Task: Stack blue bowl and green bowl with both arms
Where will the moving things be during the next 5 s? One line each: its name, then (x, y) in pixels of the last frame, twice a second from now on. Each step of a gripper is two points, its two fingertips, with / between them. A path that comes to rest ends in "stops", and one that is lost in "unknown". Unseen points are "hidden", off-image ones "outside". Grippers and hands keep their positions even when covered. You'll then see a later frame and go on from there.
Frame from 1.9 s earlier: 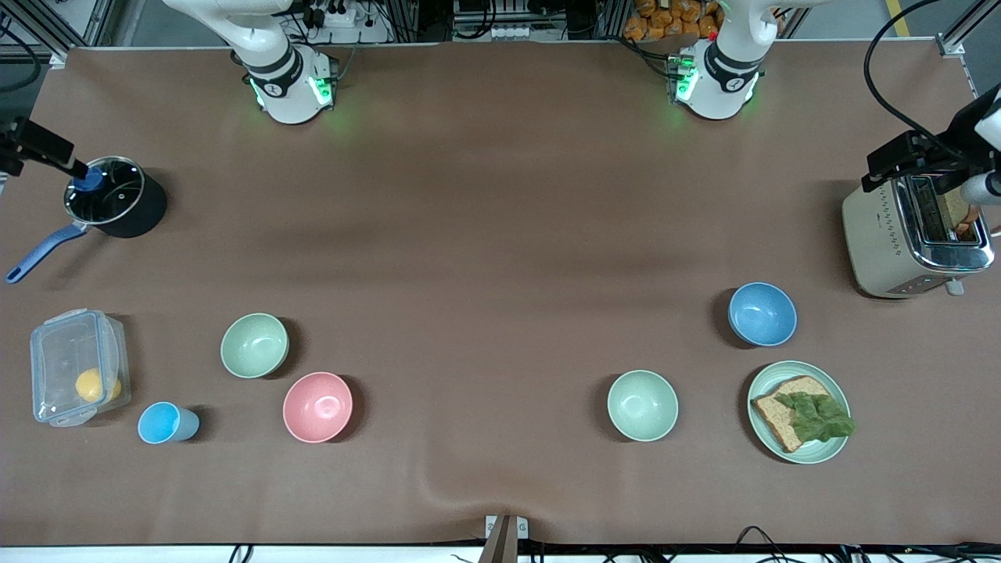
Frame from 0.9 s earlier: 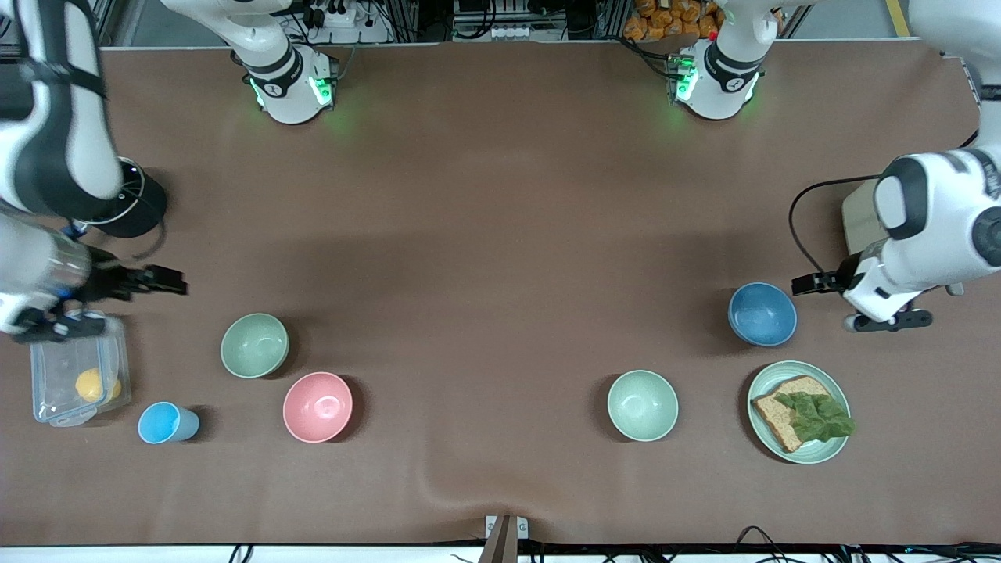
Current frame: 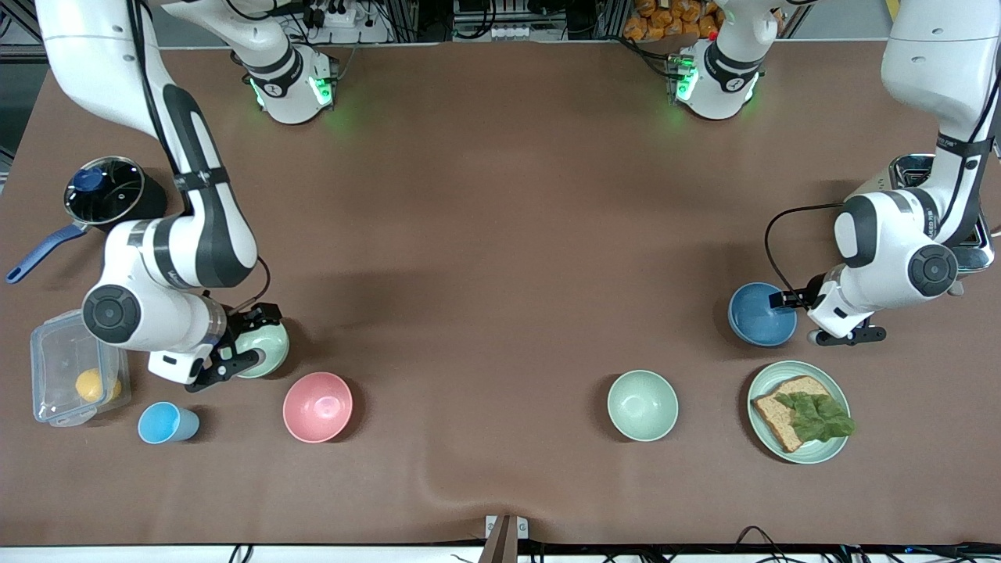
green bowl: (255, 346) (255, 346) (255, 346) (255, 346) (255, 346) hidden hidden (468, 297) (492, 309) (520, 309) (527, 311)
blue bowl: (762, 314) (759, 320) (756, 325) (754, 330) (757, 332) (757, 334) (753, 335) (746, 335) (741, 335) (739, 336) (718, 338)
robot's left gripper: (775, 305)/(806, 301) (784, 306)/(788, 306) (790, 318)/(793, 318) (786, 333)/(788, 333) (788, 334)/(790, 334) (791, 339)/(793, 339) (786, 338)/(788, 338) (778, 339)/(780, 339) (774, 339)/(776, 339) (774, 339)/(776, 339) (756, 342)/(759, 342)
robot's right gripper: (232, 340)/(274, 320) (228, 352)/(267, 332) (254, 353)/(292, 333) (269, 349)/(291, 338) (281, 345)/(285, 343) (306, 335)/(309, 334) (354, 303)/(356, 302) (462, 274)/(465, 273) (517, 291)/(519, 289) (540, 290)/(542, 287) (525, 292)/(553, 274)

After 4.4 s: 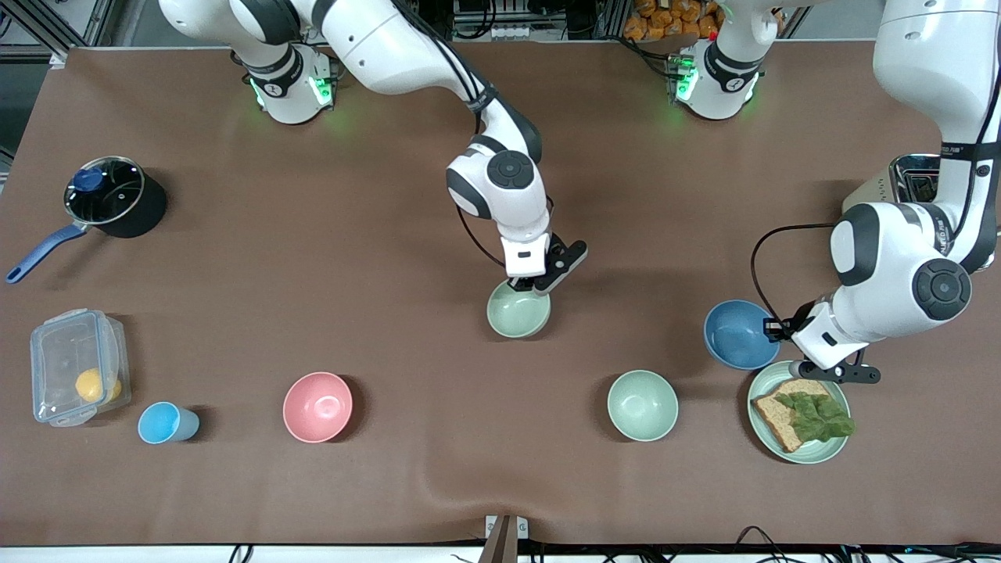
blue bowl: (741, 335) (729, 339) (668, 329) (605, 319) (565, 313) (553, 312) (542, 311) (532, 309) stops
robot's left gripper: (774, 339)/(776, 339) (765, 342)/(767, 342) (716, 333)/(718, 333) (626, 308)/(628, 308) (590, 305)/(592, 304) (583, 303)/(585, 302) (572, 301)/(574, 300) (560, 299)/(562, 298) (554, 297)/(556, 296) stops
robot's right gripper: (539, 289)/(541, 287) (532, 296)/(553, 281) (439, 297)/(485, 281) (387, 308)/(433, 303) (403, 312)/(445, 322) (431, 321)/(456, 352) (456, 318)/(477, 351) (472, 310)/(494, 342) (479, 306)/(501, 337) (474, 310)/(496, 341) (472, 312)/(494, 344)

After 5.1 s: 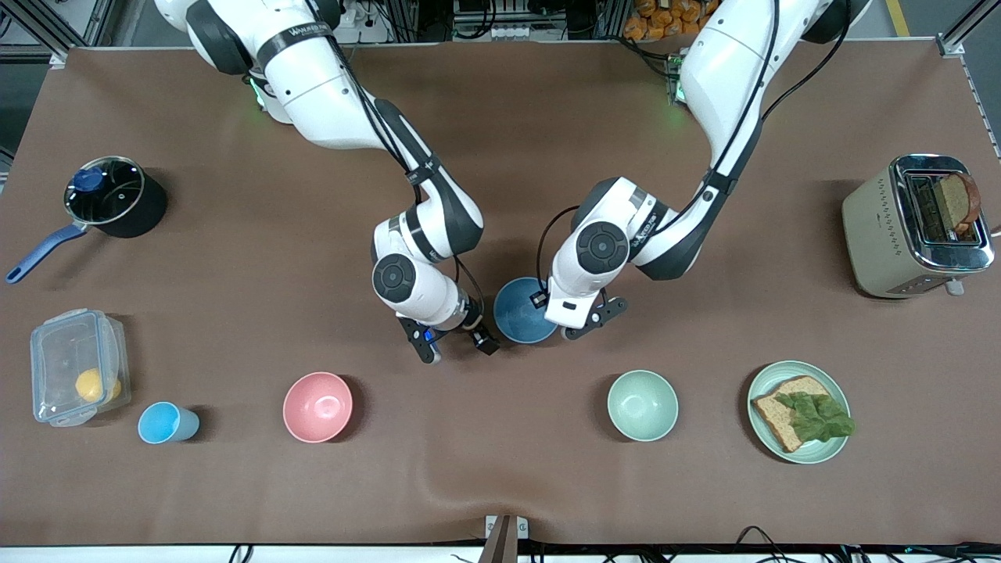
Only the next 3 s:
robot's left gripper: (553, 297)/(555, 296) (542, 305)/(566, 291) (571, 333)/(607, 308) (652, 334)/(697, 315) (720, 307)/(774, 294) (787, 252)/(852, 245) (807, 218)/(873, 211)
robot's right gripper: (473, 311)/(494, 343) (475, 310)/(497, 341) (457, 318)/(483, 347) (401, 320)/(436, 341) (274, 313)/(316, 321) (122, 243)/(175, 239) (102, 211)/(158, 205)

